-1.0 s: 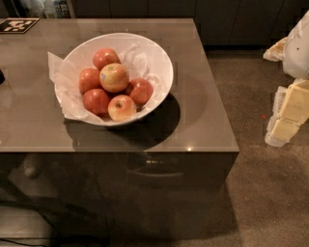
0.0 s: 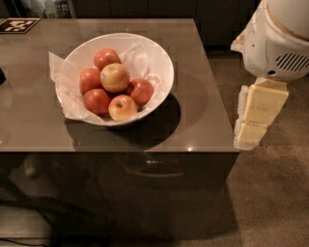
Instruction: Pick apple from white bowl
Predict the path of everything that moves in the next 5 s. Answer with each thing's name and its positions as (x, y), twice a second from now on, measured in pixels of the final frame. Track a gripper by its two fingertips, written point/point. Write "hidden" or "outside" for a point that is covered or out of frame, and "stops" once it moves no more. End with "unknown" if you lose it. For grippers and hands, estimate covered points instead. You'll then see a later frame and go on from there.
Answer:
robot gripper: (243, 146)/(233, 47) (237, 142)/(228, 44) (224, 134)/(217, 41) (206, 121)/(197, 38) (188, 108)/(177, 35) (168, 104)/(166, 31) (147, 101)/(148, 32) (139, 101)/(141, 33) (113, 103)/(115, 39) (116, 100)/(119, 38) (125, 98)/(129, 40)

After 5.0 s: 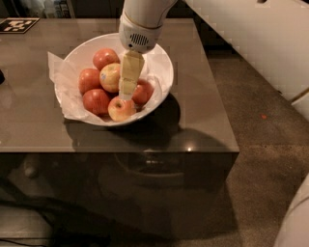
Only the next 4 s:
yellow-red apple with sticker: (114, 78) (114, 78) (114, 78) (114, 78) (114, 78) (115, 78) (115, 77) (115, 75) (113, 68)
robot gripper: (125, 98)/(129, 40) (123, 100)/(127, 42) (115, 103)/(120, 46) (114, 104)/(118, 48) (114, 99)/(118, 56) (115, 94)/(118, 63) (116, 92)/(118, 65) (116, 89)/(118, 63) (114, 83)/(117, 55)

